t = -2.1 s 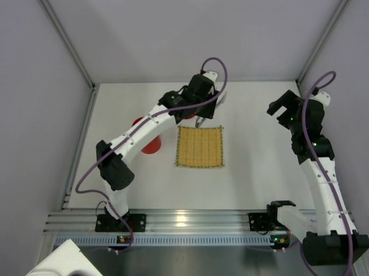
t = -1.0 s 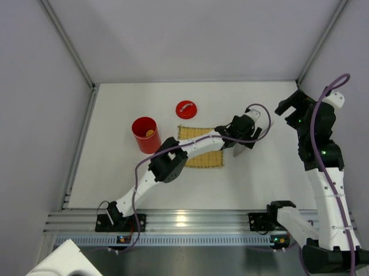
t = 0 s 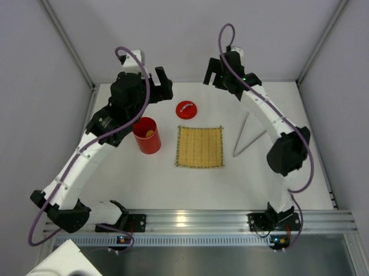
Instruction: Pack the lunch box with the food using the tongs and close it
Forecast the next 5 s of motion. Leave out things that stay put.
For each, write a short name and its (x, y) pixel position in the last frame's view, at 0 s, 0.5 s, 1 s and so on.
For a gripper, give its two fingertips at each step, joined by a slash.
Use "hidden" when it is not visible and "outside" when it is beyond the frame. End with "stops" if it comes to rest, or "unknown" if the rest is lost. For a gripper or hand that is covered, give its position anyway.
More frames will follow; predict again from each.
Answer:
red round lid: (186, 110) (186, 110) (186, 110) (186, 110) (186, 110) (185, 109) (183, 107) (186, 108) (183, 99) (167, 101) (149, 119)
robot's left gripper: (147, 84)/(171, 82) (108, 100)/(134, 95) (108, 106)/(134, 101) (109, 107)/(135, 103) (111, 107)/(137, 104) (113, 107)/(139, 105) (114, 109)/(139, 106) (114, 110)/(140, 108) (111, 110)/(137, 107) (111, 109)/(137, 106) (110, 108)/(136, 105)
robot's right gripper: (206, 80)/(225, 84) (184, 97)/(198, 101) (175, 103)/(185, 108) (176, 103)/(184, 109) (177, 102)/(184, 108) (177, 102)/(184, 108) (179, 103)/(181, 105) (182, 106)/(182, 106) (182, 88)/(182, 88) (163, 97)/(164, 97) (144, 121)/(144, 121)

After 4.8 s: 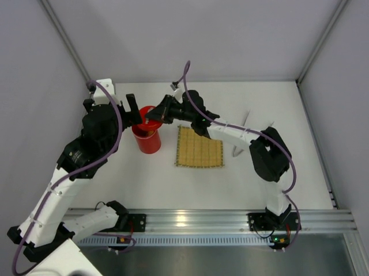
red round lid: (150, 118) (146, 121) (143, 125) (143, 128) (144, 127) (144, 127) (144, 127) (144, 126) stops
robot's right gripper: (145, 116)/(145, 117) (140, 118)/(140, 119) (137, 123)/(137, 123) (137, 127)/(137, 127) (139, 127)/(139, 127) (138, 127)/(139, 127) (138, 127)/(139, 127) (139, 127)/(140, 127) (137, 126)/(141, 128) (136, 123)/(143, 125) (138, 122)/(145, 124)

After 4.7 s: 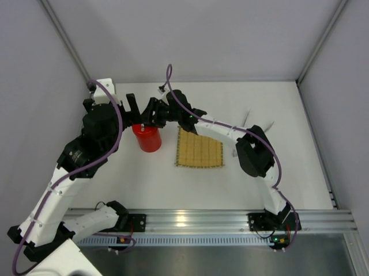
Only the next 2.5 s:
robot's left gripper: (109, 108)/(136, 105) (109, 108)/(136, 105) (110, 108)/(136, 105) (114, 107)/(140, 104) (118, 107)/(143, 104) (121, 108)/(146, 106)
robot's right gripper: (137, 122)/(144, 125) (138, 121)/(146, 124) (144, 122)/(152, 124) (169, 125)/(179, 128) (211, 107)/(230, 111) (228, 113)/(249, 118)

